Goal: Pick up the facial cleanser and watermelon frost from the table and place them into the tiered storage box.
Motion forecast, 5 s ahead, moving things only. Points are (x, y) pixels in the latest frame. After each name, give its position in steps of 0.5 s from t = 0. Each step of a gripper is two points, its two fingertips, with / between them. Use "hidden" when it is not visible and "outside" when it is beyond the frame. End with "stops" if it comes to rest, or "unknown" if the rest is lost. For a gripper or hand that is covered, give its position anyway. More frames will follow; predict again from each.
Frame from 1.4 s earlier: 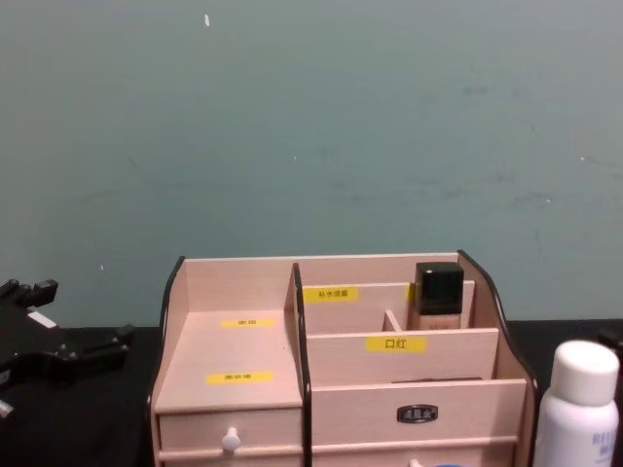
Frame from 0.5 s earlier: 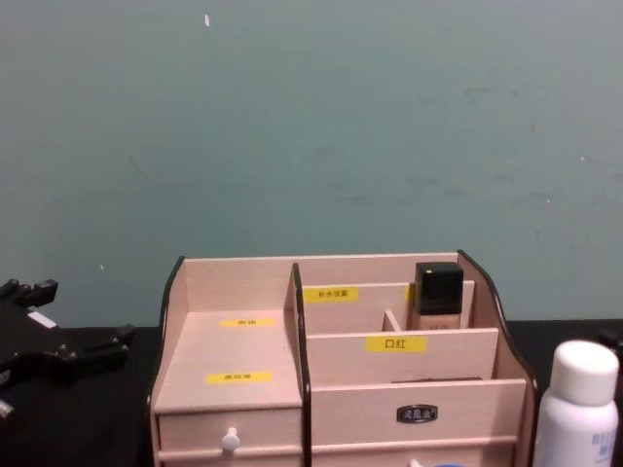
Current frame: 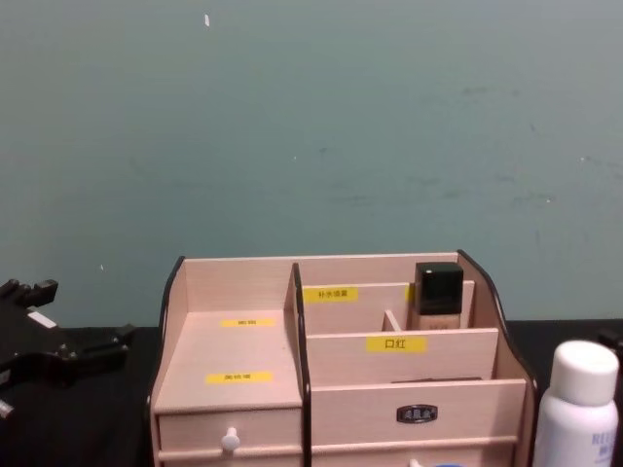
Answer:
robot's right gripper: (609, 340)/outside (609, 340)/outside (621, 320)/outside outside outside (598, 372)/outside (589, 417)/outside (575, 440)/outside (552, 450)/(614, 410) (518, 439)/(580, 401) (511, 436)/(573, 397)

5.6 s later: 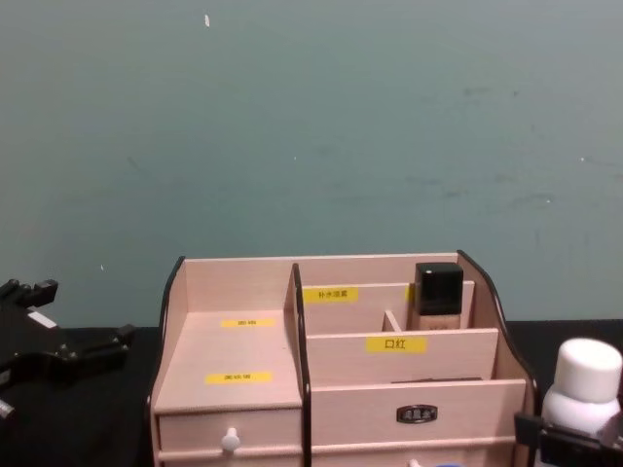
white spray bottle: (579, 431) (581, 430) (569, 406) (533, 349) (496, 292) (424, 270) (378, 240) (362, 230) (355, 234) (355, 238) (356, 260)
robot's right gripper: (524, 427)/(561, 404) (524, 427)/(561, 404) (531, 408)/(567, 385) (519, 319)/(556, 296) (446, 267)/(483, 247) (379, 247)/(416, 229) (336, 220)/(373, 205) (323, 208)/(360, 195) (316, 214)/(353, 201) (316, 218)/(352, 205) (319, 241)/(355, 228)

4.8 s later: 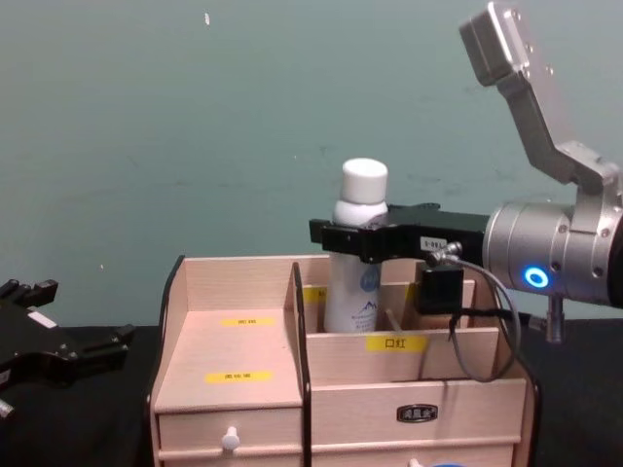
white spray bottle: (356, 250) (356, 274) (360, 285) (362, 294) (355, 300) stops
robot's right gripper: (318, 229)/(354, 216) (318, 256)/(353, 242) (322, 272)/(356, 259) (324, 276)/(358, 263) (315, 279)/(365, 259) (318, 270)/(377, 244) (377, 272)/(438, 239) (448, 429)/(511, 380) outside/(512, 464) outside/(513, 455) outside/(498, 464)

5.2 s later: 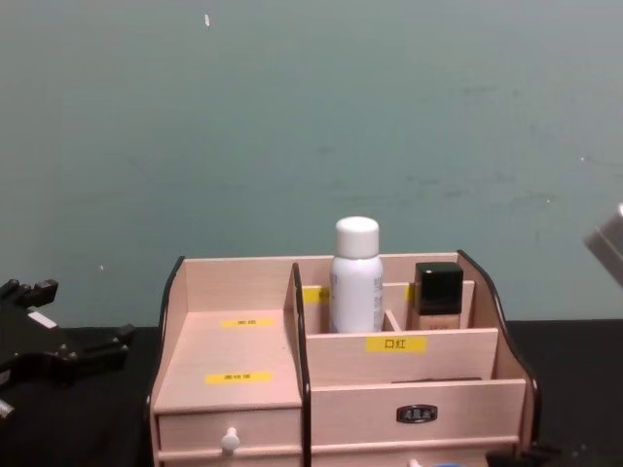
clear cream jar with blue lid: (449, 465) (449, 465) (449, 465) (450, 465) (451, 463) (451, 461) (398, 427) (331, 384) (268, 341) (233, 322) (226, 316)
robot's right gripper: outside/(495, 465) outside outside outside outside outside/(470, 463) (391, 433)/(436, 393) (298, 373)/(347, 336) (234, 329)/(284, 296) (203, 312)/(254, 282) (200, 305)/(249, 279)

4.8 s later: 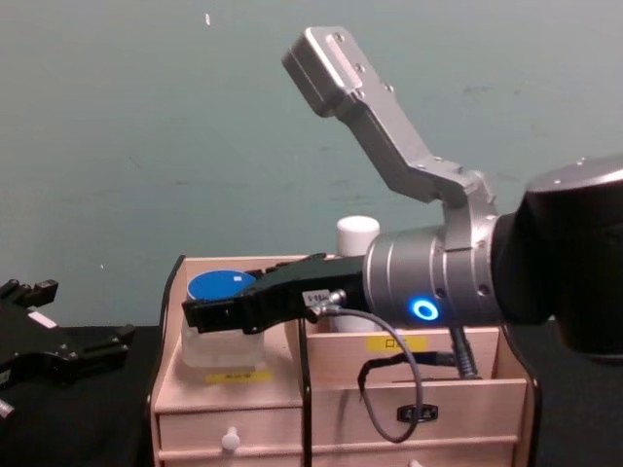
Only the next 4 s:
clear cream jar with blue lid: (223, 320) (232, 309) (232, 320) (233, 328) stops
robot's right gripper: (196, 311)/(247, 283) (207, 301)/(256, 276) (208, 314)/(257, 290) (207, 316)/(258, 291) (199, 300)/(267, 268) (208, 220)/(280, 190) (342, 136)/(418, 113) (479, 150)/(556, 129) (535, 210)/(613, 189)

